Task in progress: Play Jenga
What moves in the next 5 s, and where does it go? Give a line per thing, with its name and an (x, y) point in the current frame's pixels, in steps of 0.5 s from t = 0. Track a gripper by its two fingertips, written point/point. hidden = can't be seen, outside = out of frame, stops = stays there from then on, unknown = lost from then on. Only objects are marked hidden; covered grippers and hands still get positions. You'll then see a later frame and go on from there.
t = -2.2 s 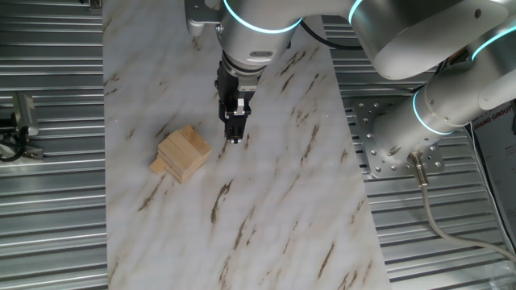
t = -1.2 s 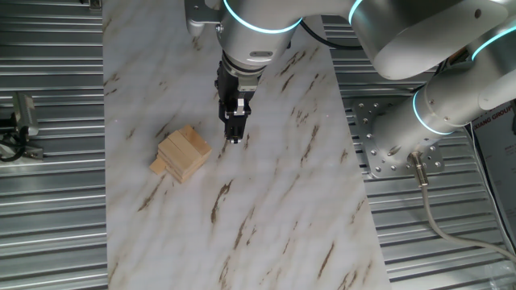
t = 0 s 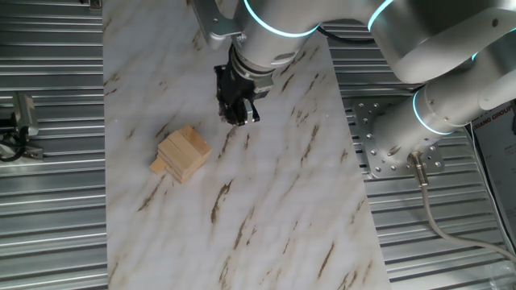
gripper: (226, 122)/(221, 110) (220, 116)/(220, 116) (212, 117)/(212, 117) (204, 119)/(204, 119) (191, 124)/(191, 124) (176, 133)/(176, 133) (173, 136)/(173, 136) stops

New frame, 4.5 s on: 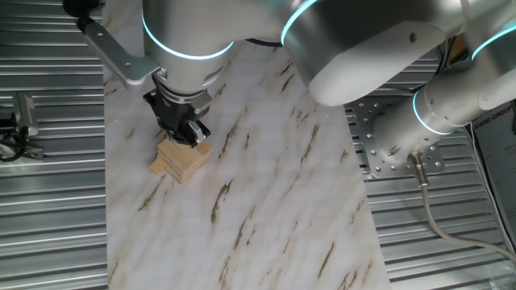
gripper: (172, 137)/(172, 137) (173, 137)/(173, 137) (172, 136)/(172, 136) (172, 137)/(172, 137) (156, 144)/(156, 144) (149, 151)/(149, 151) (148, 155)/(148, 155) (145, 158)/(145, 158) (144, 159)/(144, 159) stops

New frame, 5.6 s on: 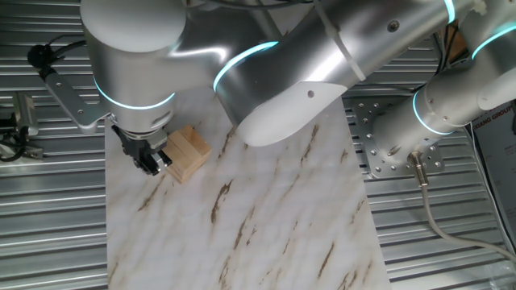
gripper: (143, 165)/(141, 163) (144, 169)/(138, 162) (144, 169)/(138, 162) (147, 173)/(135, 159) (148, 174)/(136, 161) (149, 175)/(137, 162) (151, 174)/(139, 161) stops

